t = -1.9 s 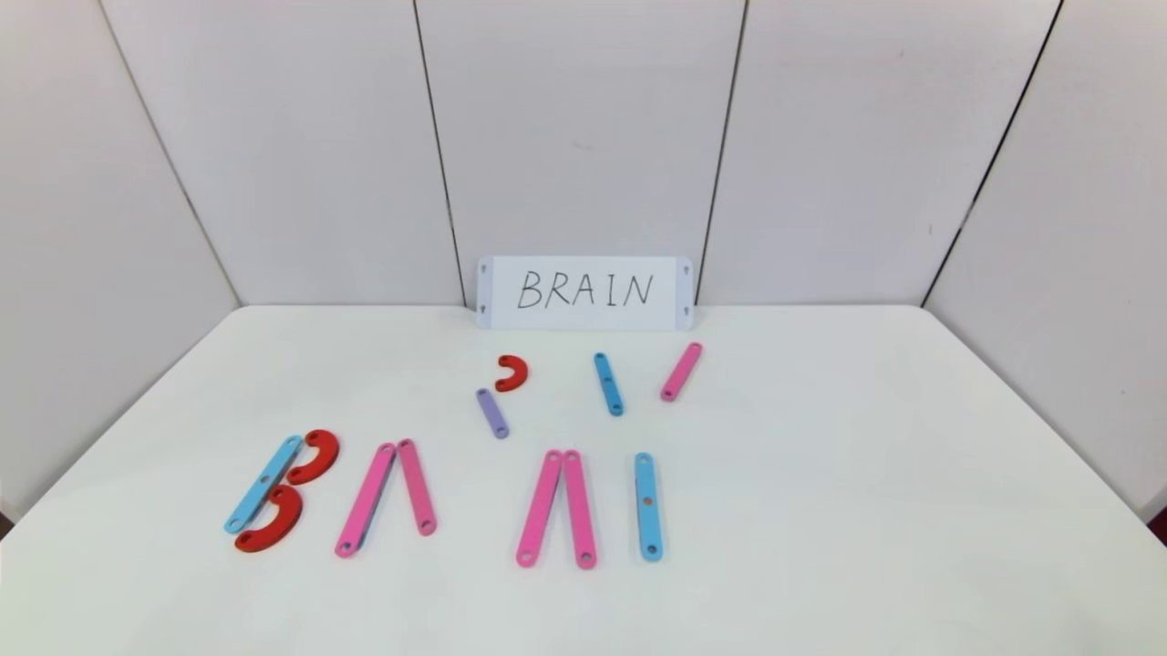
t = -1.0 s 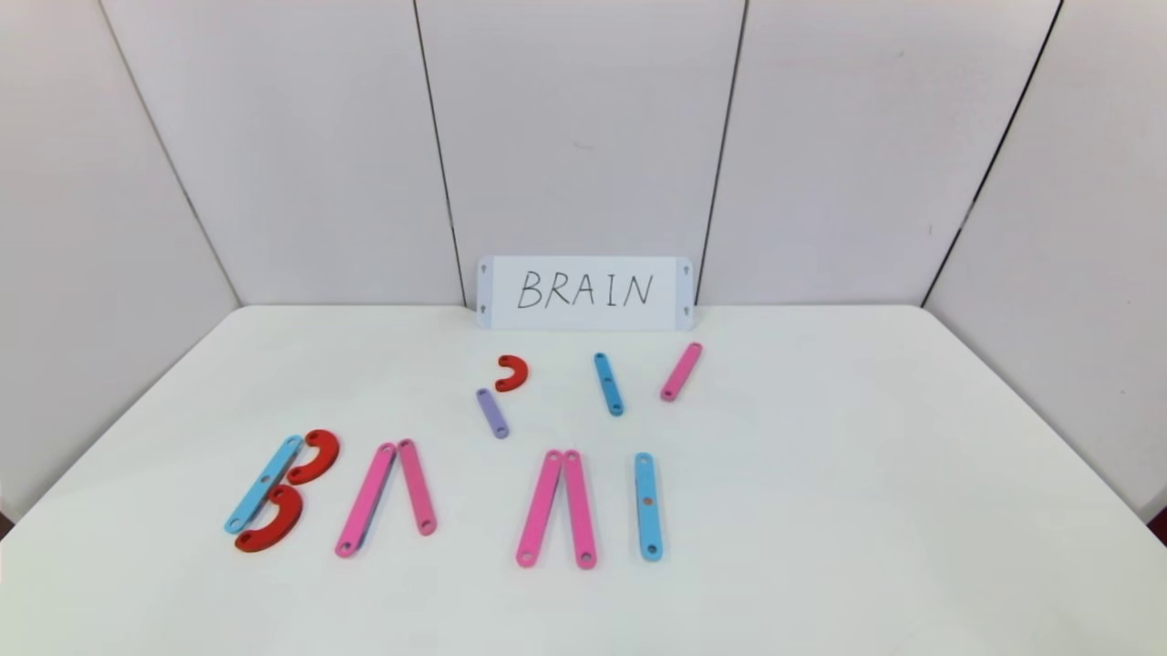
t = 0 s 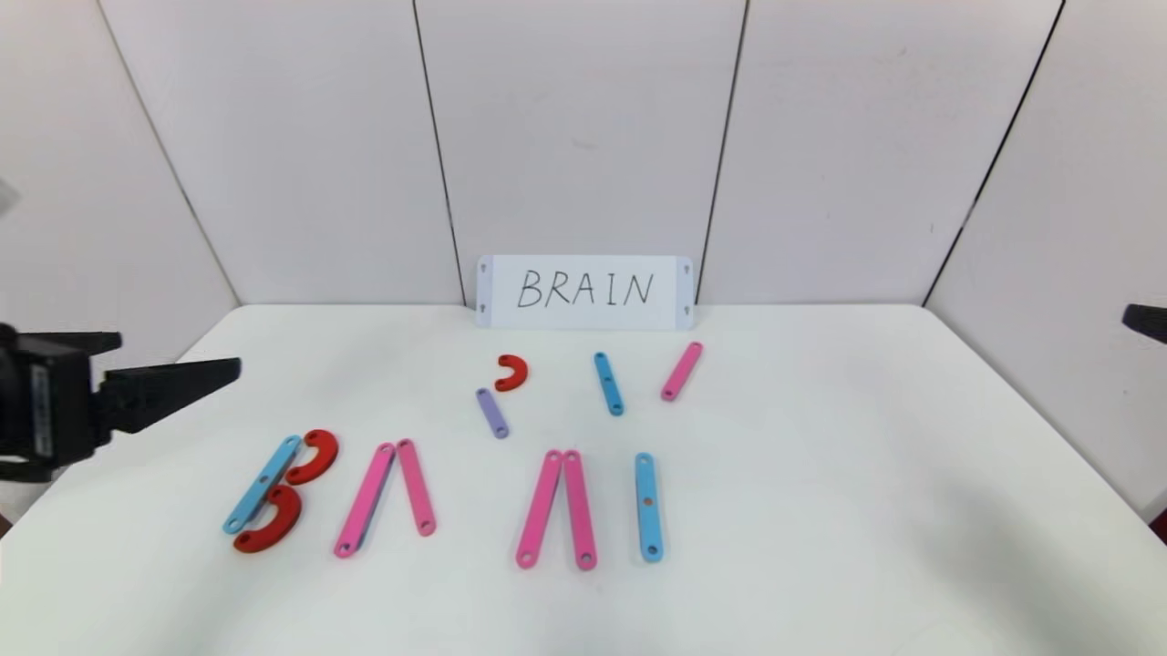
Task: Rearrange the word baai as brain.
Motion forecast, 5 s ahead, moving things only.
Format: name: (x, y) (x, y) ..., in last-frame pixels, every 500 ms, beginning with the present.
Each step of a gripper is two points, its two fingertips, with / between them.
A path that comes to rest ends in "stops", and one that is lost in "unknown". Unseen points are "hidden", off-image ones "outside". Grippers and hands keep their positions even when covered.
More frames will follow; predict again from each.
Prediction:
long pink stick: (365, 499) (365, 499) (365, 499) (365, 499) (365, 499) (364, 499) (359, 499) (354, 499) (355, 458) (356, 391) (358, 370)
robot's left gripper: (136, 348)/(243, 370) (263, 392)/(347, 419) (283, 444)/(364, 474) (298, 473)/(377, 498) (313, 480)/(389, 501) (317, 486)/(392, 507) (338, 496)/(376, 506) (350, 500)/(362, 503) (353, 461)/(365, 464) (352, 384)/(362, 385) (348, 364)/(358, 367)
robot's right gripper: (1111, 321)/outside (948, 322)/(1026, 324) (868, 352)/(937, 349) (848, 358)/(916, 355) (847, 362)/(914, 359) (846, 364)/(913, 362) (845, 365)/(912, 362) (843, 367)/(910, 364) stops

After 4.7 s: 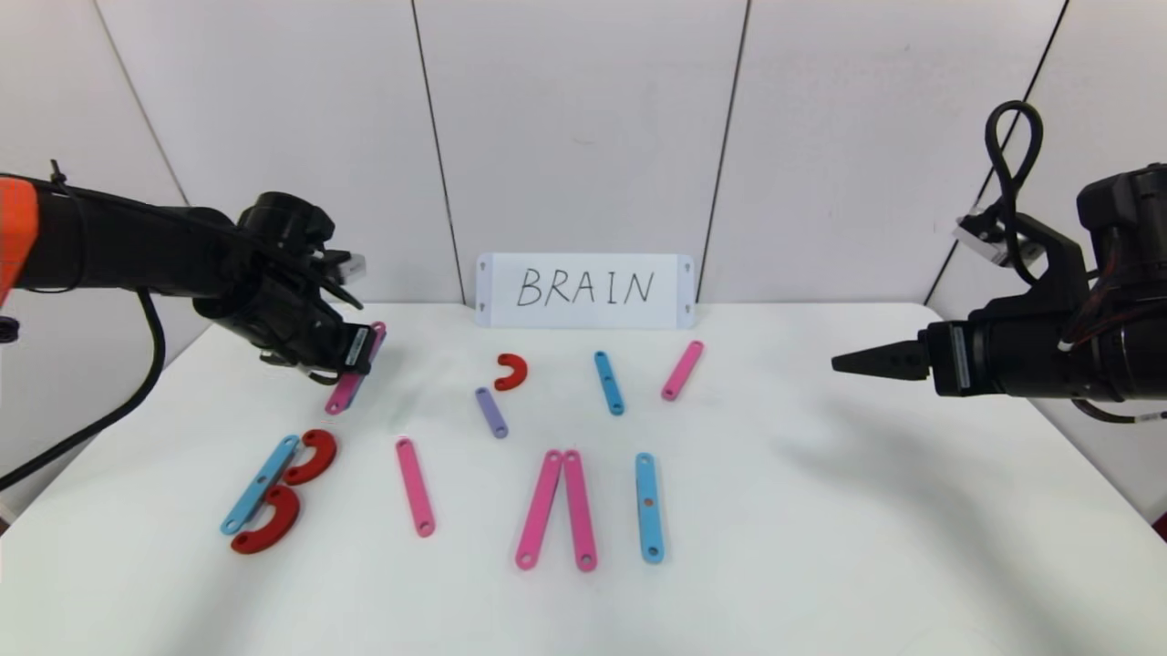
robot's left gripper: (354, 367)/(364, 368) (351, 372)/(359, 376) (362, 375)/(370, 379) (357, 373)/(383, 386) (340, 355)/(397, 375) (336, 386)/(414, 381) (333, 441)/(424, 424) (342, 474)/(433, 460) (355, 488)/(445, 475) (360, 493)/(449, 481) (363, 495)/(446, 484)

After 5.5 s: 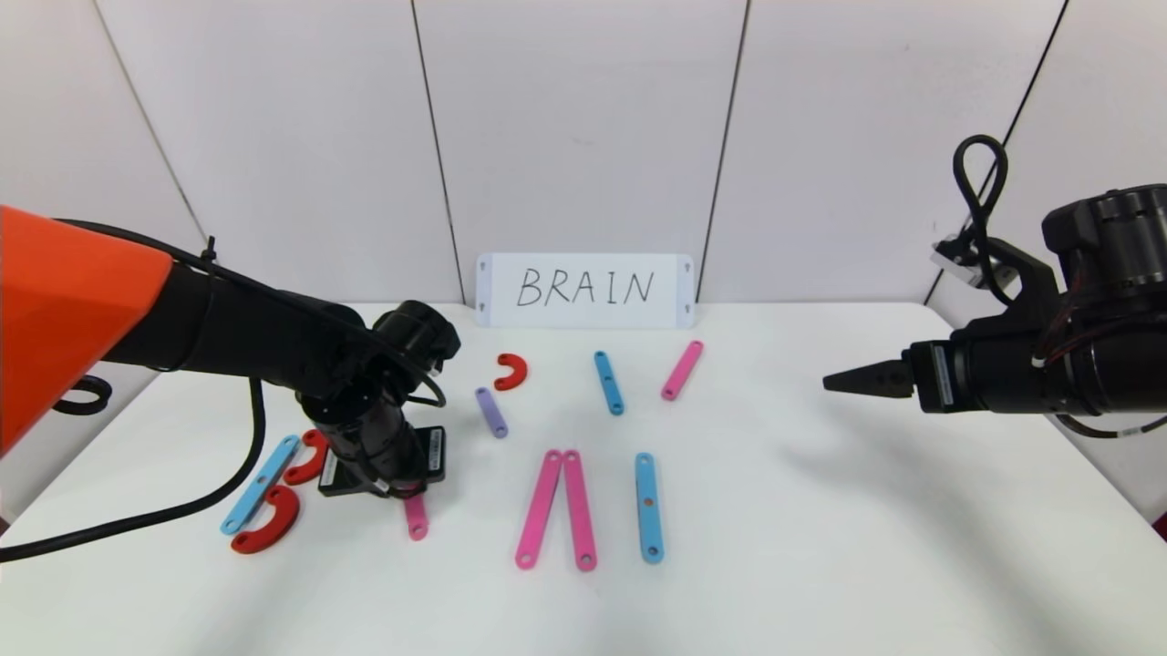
medium dark pink stick: (412, 490) (408, 479) (427, 406) (499, 371) (571, 341) (606, 360) (637, 379) (643, 390) (641, 392) stops
robot's left gripper: (391, 492)/(418, 488) (399, 484)/(412, 482) (422, 402)/(434, 402) (490, 339)/(500, 339) (568, 344)/(577, 343) (615, 362)/(624, 362) (634, 383)/(643, 384) (639, 394)/(648, 394) (633, 390)/(642, 391) (626, 390)/(655, 393) (610, 376)/(676, 383)

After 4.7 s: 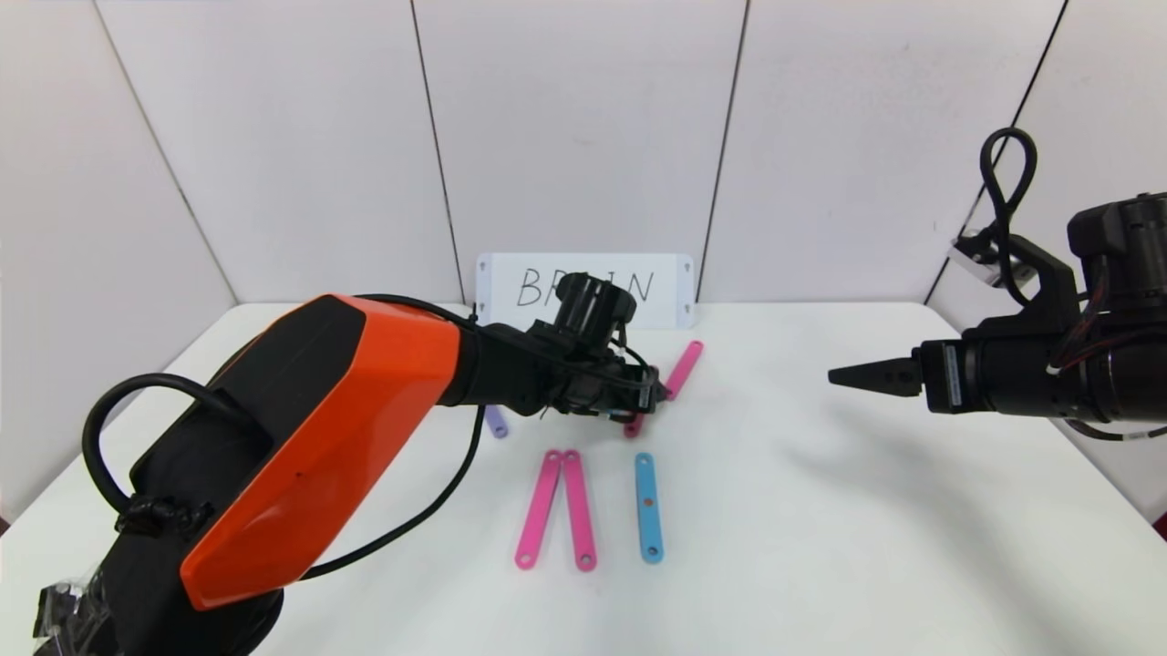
robot's left gripper: (618, 387)/(665, 393) (607, 368)/(674, 374) (559, 330)/(628, 338) (464, 320)/(532, 330) (385, 324)/(452, 335) (349, 330)/(416, 340) (327, 353)/(392, 365) (328, 372)/(389, 385) (337, 374)/(387, 383) (359, 381)/(369, 383) (356, 384)/(366, 385)

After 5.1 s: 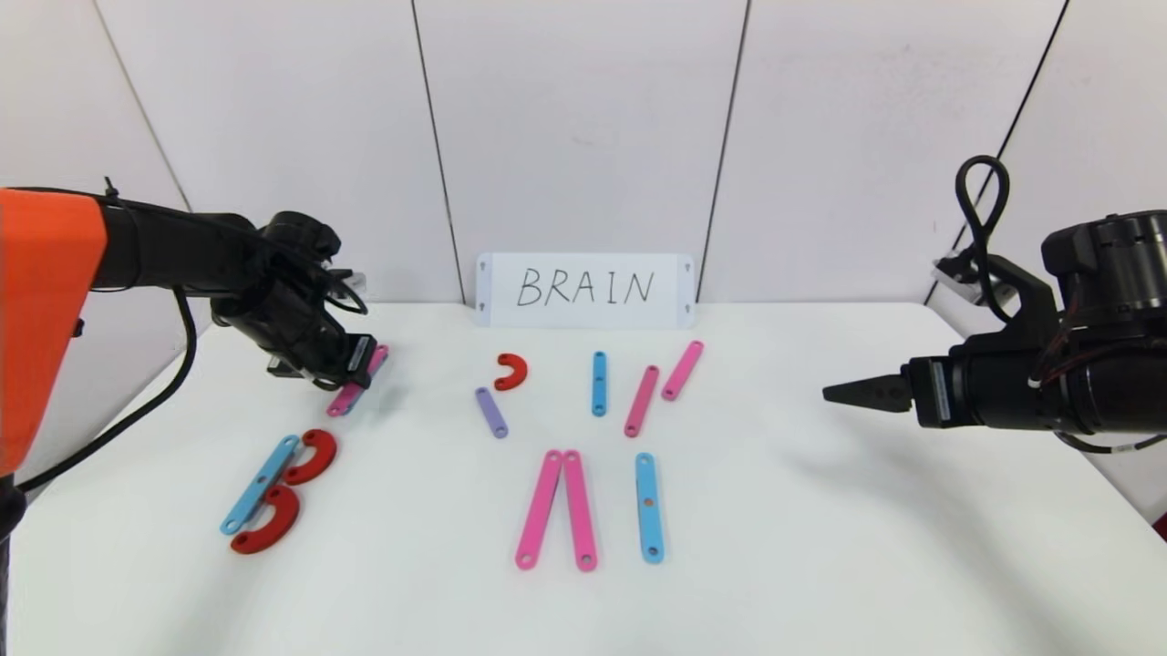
long pink stick: (357, 381) (354, 442) (359, 488) (365, 491) stops
robot's left gripper: (356, 386)/(366, 387) (347, 450)/(360, 450) (355, 492)/(367, 494) (360, 493)/(373, 493) (343, 496)/(397, 498) (355, 447)/(437, 449) (408, 376)/(485, 380) (450, 363)/(520, 369) (465, 364)/(532, 367) (475, 361)/(541, 362) (490, 366)/(528, 367)

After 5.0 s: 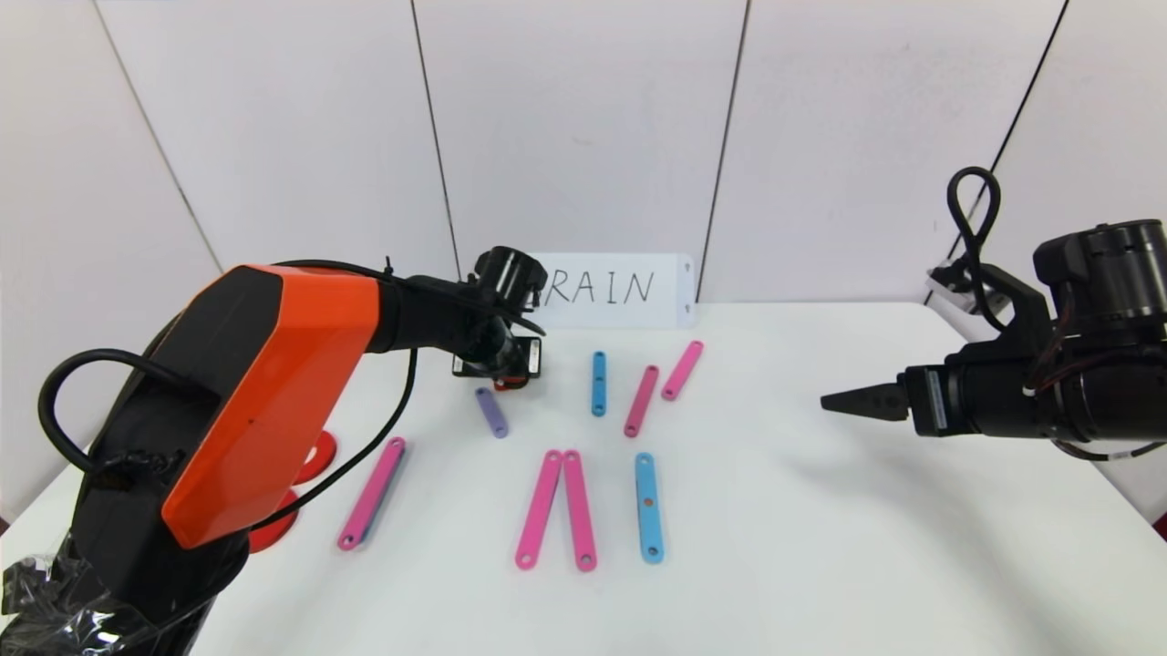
small red curved piece: (512, 372) (501, 370) (501, 367) (500, 358) (495, 351) (464, 380) (430, 414) (420, 444) (421, 458) stops
robot's left gripper: (490, 366)/(528, 367) (509, 370)/(518, 370) (509, 363)/(519, 364) (508, 351)/(518, 351) (504, 343)/(514, 344) (471, 362)/(483, 362) (436, 407)/(448, 407) (429, 438)/(442, 438) (430, 452)/(443, 452) stops

